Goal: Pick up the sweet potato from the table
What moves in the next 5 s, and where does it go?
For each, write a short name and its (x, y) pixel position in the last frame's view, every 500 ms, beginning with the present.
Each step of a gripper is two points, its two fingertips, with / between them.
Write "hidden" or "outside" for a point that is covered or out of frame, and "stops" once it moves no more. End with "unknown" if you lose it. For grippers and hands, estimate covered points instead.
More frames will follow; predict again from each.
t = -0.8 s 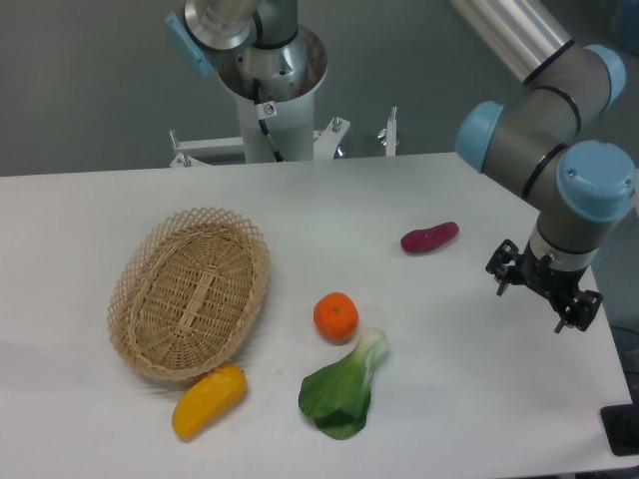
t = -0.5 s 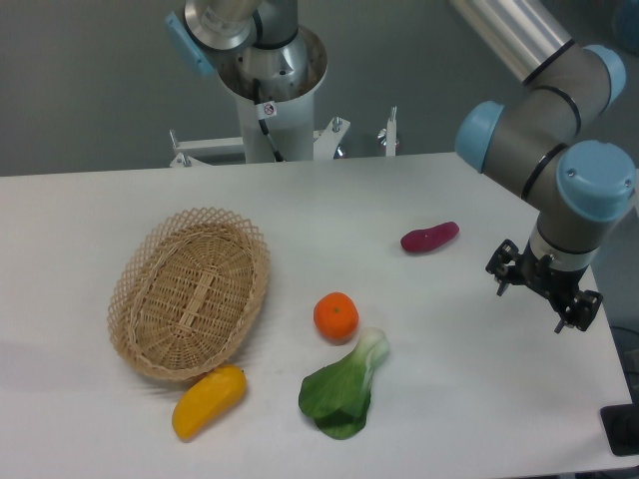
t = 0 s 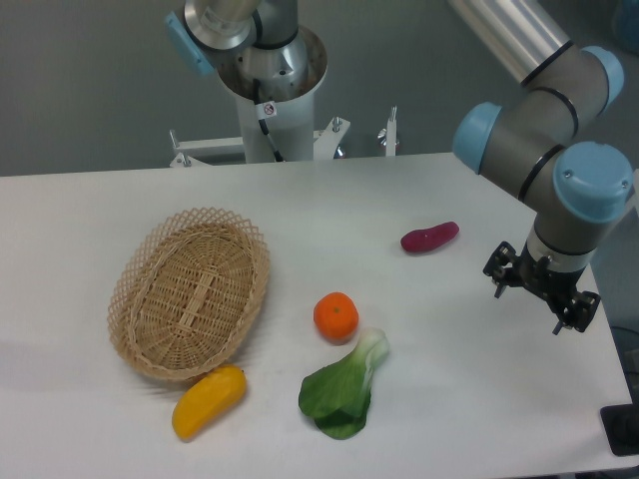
purple sweet potato: (429, 237) (429, 237) (429, 237) (429, 237) (429, 237) (430, 236) (432, 234) (445, 228) (470, 239) (500, 266) (526, 290)
gripper: (557, 327)/(503, 293) (550, 331)/(493, 302) (503, 324)/(451, 292) (438, 284)/(406, 244) (422, 263)/(397, 222) (418, 253)/(397, 212) (422, 250)/(406, 222) (435, 246)/(426, 233) (465, 248)/(453, 236) (500, 285)/(484, 273) (526, 307)/(509, 295)

